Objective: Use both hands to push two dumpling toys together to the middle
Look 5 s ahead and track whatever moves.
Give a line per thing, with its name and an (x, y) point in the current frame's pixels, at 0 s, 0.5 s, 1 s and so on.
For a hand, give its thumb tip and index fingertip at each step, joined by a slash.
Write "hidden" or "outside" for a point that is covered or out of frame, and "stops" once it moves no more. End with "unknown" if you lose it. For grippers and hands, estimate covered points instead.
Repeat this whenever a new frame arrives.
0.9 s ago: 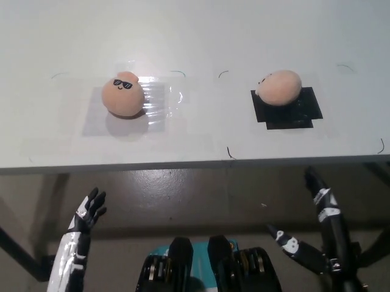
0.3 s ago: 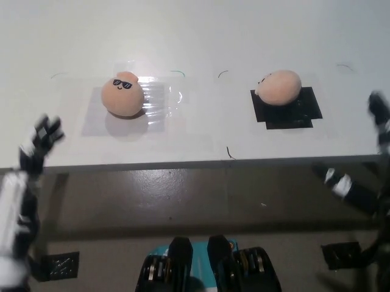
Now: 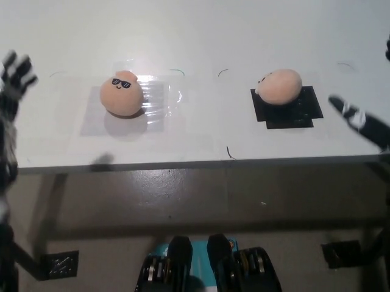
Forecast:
dumpling plush with sunglasses: (121, 93) (121, 93) (121, 93) (123, 94) (132, 99) (144, 105) (172, 112) (200, 128) (203, 133) (202, 137) (202, 137)
peach dumpling plush with small eyes: (280, 86) (280, 86) (280, 86) (279, 86) (273, 86) (252, 90) (227, 97) (230, 107) stops
left robot hand: (13, 52)/(27, 57) (9, 1)/(22, 0) (55, 2)/(63, 1) (83, 25)/(88, 28) (115, 54)/(121, 52) (125, 63)/(133, 60) (156, 69)/(162, 65) (200, 84)/(202, 76) (188, 83)/(190, 75) (144, 44)/(146, 33) (137, 78)/(135, 68)
right robot hand: (331, 99)/(389, 40) (328, 24)/(372, 1) (324, 1)/(344, 0) (306, 27)/(331, 22) (275, 57)/(299, 50) (249, 74)/(273, 62) (221, 80)/(245, 67) (218, 82)/(241, 68) (227, 73)/(251, 56) (269, 49)/(297, 22) (308, 98)/(341, 54)

